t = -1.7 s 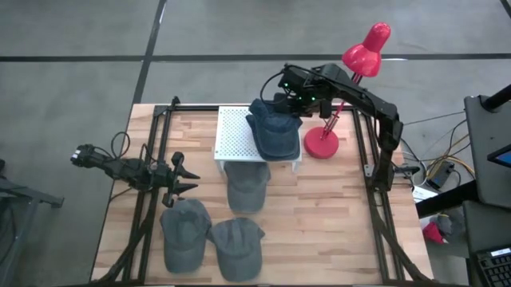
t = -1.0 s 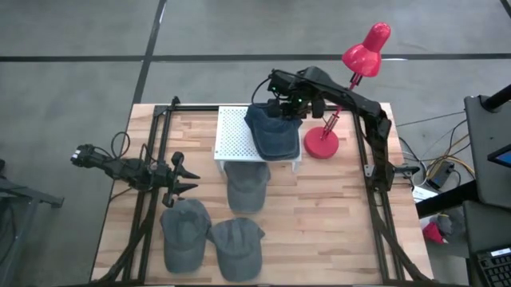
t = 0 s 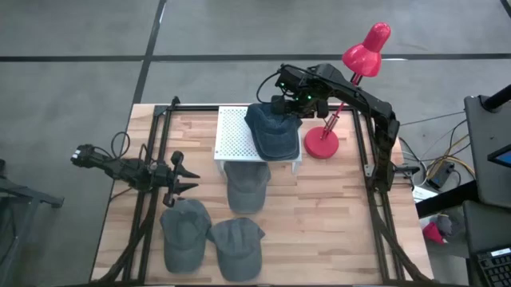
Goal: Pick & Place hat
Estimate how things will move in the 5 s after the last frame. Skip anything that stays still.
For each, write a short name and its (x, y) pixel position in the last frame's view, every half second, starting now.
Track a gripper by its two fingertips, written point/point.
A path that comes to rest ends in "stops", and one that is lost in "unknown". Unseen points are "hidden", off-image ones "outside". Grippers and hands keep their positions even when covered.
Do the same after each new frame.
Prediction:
robot's left gripper: (199, 178)/(198, 185) (199, 178)/(198, 185) (199, 179)/(198, 185) (199, 178)/(197, 185) (194, 172)/(192, 178) (194, 171)/(192, 177) (199, 173)/(198, 179) (188, 179)/(188, 184) (180, 195)/(180, 199) (175, 206)/(178, 209) (172, 224)/(178, 225)
robot's right gripper: (287, 118)/(297, 119) (290, 118)/(300, 119) (292, 131)/(300, 129) (294, 139)/(298, 136) (302, 135)/(302, 135) (302, 146)/(302, 146) (315, 148)/(315, 148) (326, 148)/(326, 148) (324, 152)/(324, 152) stops

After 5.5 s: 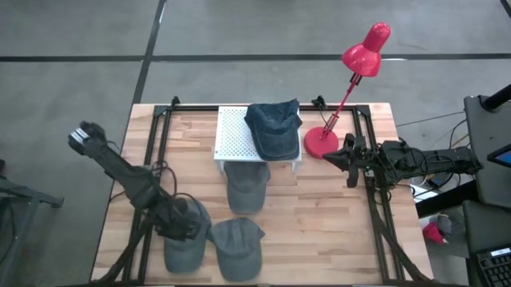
gray cap: (185, 235) (185, 235) (185, 235) (185, 235) (185, 235) (185, 235) (184, 236) (183, 236) (183, 232) (183, 227) (185, 222)
robot's left gripper: (179, 241)/(186, 243) (181, 243)/(186, 246) (178, 244)/(184, 247) (177, 244)/(187, 249) (178, 240)/(190, 244) (178, 241)/(191, 244) (179, 243)/(190, 246) (187, 245)/(188, 245) (185, 242)/(185, 242) (182, 236)/(182, 236) (184, 224)/(184, 224)

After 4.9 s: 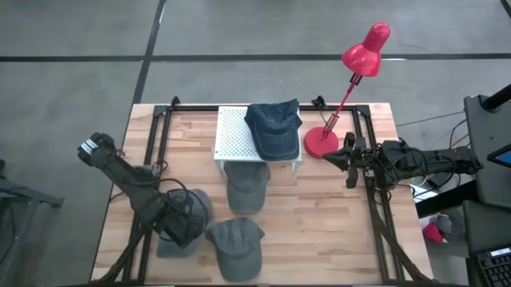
gray cap: (184, 224) (190, 213) (197, 202) (206, 188) (215, 161) (219, 138) (225, 129) (232, 124) (230, 119) (226, 115) (219, 118)
robot's left gripper: (183, 227)/(183, 227) (182, 219)/(182, 219) (191, 205)/(191, 205) (201, 189)/(201, 189) (210, 161)/(210, 161) (213, 137)/(213, 137) (224, 122)/(224, 122) (230, 124)/(230, 124) (226, 120)/(226, 120) (222, 115)/(222, 115) (217, 115)/(217, 115)

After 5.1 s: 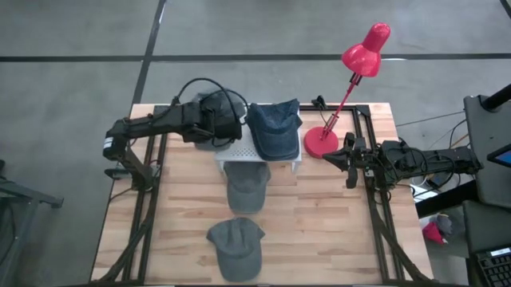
gray cap: (218, 119) (222, 131) (228, 128) (230, 128) stops
robot's left gripper: (217, 118)/(217, 118) (220, 128)/(220, 128) (226, 127)/(226, 127) (231, 129)/(231, 129) (235, 130)/(235, 130) (236, 130)/(236, 130) (233, 130)/(234, 130) (234, 129)/(235, 129) (233, 128)/(234, 129) stops

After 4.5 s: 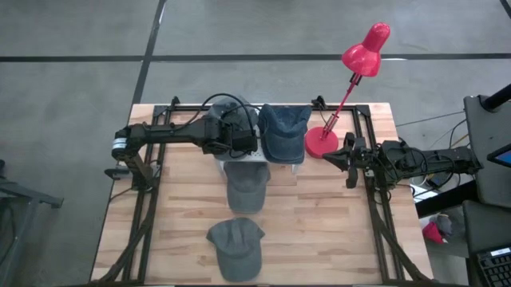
robot's left gripper: (231, 128)/(235, 129) (231, 126)/(235, 128) (230, 124)/(235, 126) (228, 121)/(233, 124) (223, 116)/(228, 118) (225, 135)/(230, 138) (228, 171)/(232, 174) (225, 209)/(230, 211) (235, 226)/(240, 227) (229, 244)/(234, 246) (226, 251)/(231, 252)

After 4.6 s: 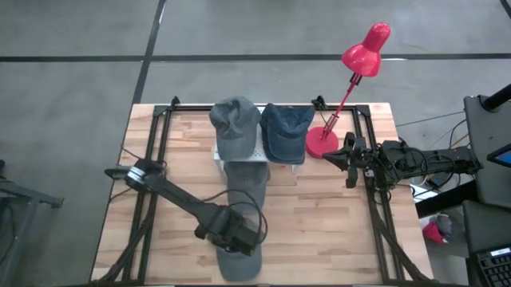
gray cap: (237, 248) (237, 248) (237, 248) (237, 248) (237, 248) (237, 248) (237, 248) (235, 247) (236, 248) (240, 251) (246, 256)
robot's left gripper: (229, 245)/(234, 247) (226, 252)/(232, 253) (233, 248)/(238, 248) (233, 245)/(244, 244) (236, 241)/(249, 239) (237, 245)/(249, 244) (238, 245)/(244, 244) (241, 243)/(242, 243) (243, 244)/(243, 244) (244, 247)/(244, 247) (247, 251)/(247, 251)

